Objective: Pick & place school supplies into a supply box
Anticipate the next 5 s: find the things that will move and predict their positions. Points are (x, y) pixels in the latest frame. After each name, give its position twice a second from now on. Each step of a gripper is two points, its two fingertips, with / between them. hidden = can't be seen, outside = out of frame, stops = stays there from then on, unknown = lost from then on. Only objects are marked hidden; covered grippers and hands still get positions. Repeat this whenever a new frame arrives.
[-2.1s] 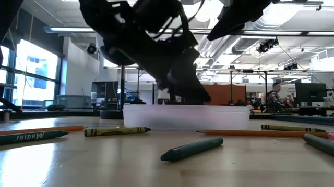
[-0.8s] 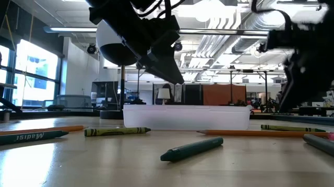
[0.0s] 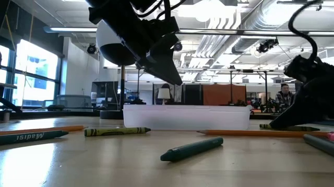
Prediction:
robot's left gripper: (175, 83)/(181, 84) (175, 84)/(181, 84) (175, 84)/(181, 84) (179, 81)/(186, 79) (138, 49)/(144, 50) (90, 59)/(97, 58) (76, 81)/(83, 65) (67, 100)/(74, 91) (70, 115)/(78, 110) (67, 131)/(75, 130) (71, 138)/(76, 142)
robot's right gripper: (272, 133)/(272, 131) (265, 137)/(266, 135) (264, 136)/(264, 136) (233, 78)/(233, 77) (177, 96)/(178, 95) (165, 109)/(166, 107) (158, 99)/(160, 96) (156, 95)/(157, 93) stops

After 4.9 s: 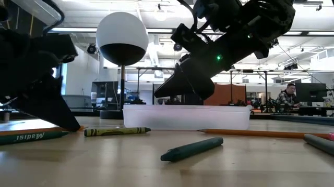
orange pencil: (42, 130) (42, 130) (42, 130) (40, 130) (36, 126) (59, 91) (137, 76) (175, 101) hidden hidden hidden
robot's left gripper: (71, 137)/(77, 141) (75, 136)/(81, 140) (71, 142)/(78, 144) (76, 142)/(81, 143) (74, 140)/(76, 140) (111, 85)/(113, 85) (196, 86)/(197, 85) (226, 103)/(229, 102) (232, 107)/(235, 106) (216, 48)/(218, 45) (197, 12)/(197, 8)
robot's right gripper: (156, 95)/(157, 93) (156, 96)/(157, 94) (156, 97)/(157, 95) (156, 99)/(156, 97) (155, 97)/(155, 96) (165, 52)/(167, 51) (204, 44)/(204, 45) (228, 54)/(226, 55) (286, 52)/(275, 55) outside outside

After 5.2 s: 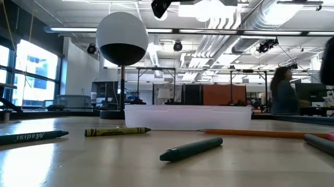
dark pen: hidden hidden hidden hidden hidden (198, 78) (196, 105) hidden hidden hidden hidden
robot's left gripper: outside (188, 12)/(188, 8) (179, 21)/(180, 16) (178, 3)/outside outside outside outside outside outside outside outside
robot's right gripper: outside outside outside outside (220, 47)/(220, 47) (171, 84)/(171, 84) (162, 104)/(162, 104) (190, 78)/(187, 79) outside outside outside

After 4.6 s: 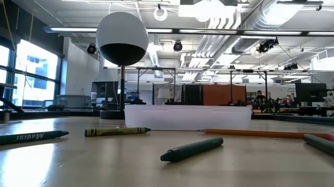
green scissors: hidden hidden hidden (193, 30) (180, 81) (181, 104) hidden hidden hidden hidden hidden
translucent plastic supply box: (188, 117) (188, 117) (188, 117) (188, 117) (188, 117) (194, 117) stops
robot's right gripper: outside outside outside (185, 19)/(185, 19) (161, 67)/(161, 67) (167, 94)/(167, 94) (155, 72)/(157, 71) (277, 43)/(254, 47) outside outside outside

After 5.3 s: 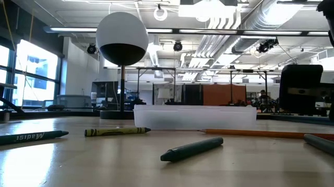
pink pen: hidden hidden (253, 26) (188, 89) (194, 108) (193, 117) (192, 126) stops
robot's left gripper: outside outside outside outside outside outside outside outside outside (136, 2)/outside (136, 2)/outside
robot's right gripper: outside outside (234, 17)/(231, 17) (172, 91)/(171, 91) (170, 101)/(169, 100) (188, 58)/(187, 57) (280, 91)/(274, 90) (292, 103)/(285, 103) (287, 116)/(280, 115) (281, 127)/(276, 126) (280, 125)/(275, 124)

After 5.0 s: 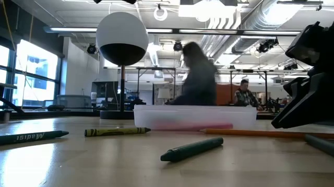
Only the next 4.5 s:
orange pencil: (266, 133) (266, 133) (265, 133) (264, 133) (225, 98) hidden hidden hidden hidden hidden
robot's left gripper: (136, 2)/outside (136, 2)/outside (136, 2)/outside outside outside outside outside outside (61, 63)/(64, 62) (57, 81)/(59, 78)
robot's right gripper: (280, 125)/(275, 124) (277, 117)/(273, 117) (280, 150)/(276, 146) (286, 153)/(285, 153) (271, 86)/(270, 86) (198, 95)/(198, 95) (203, 111)/(202, 109) (200, 107)/(198, 104) (186, 84)/(186, 83) (183, 57)/(182, 59)

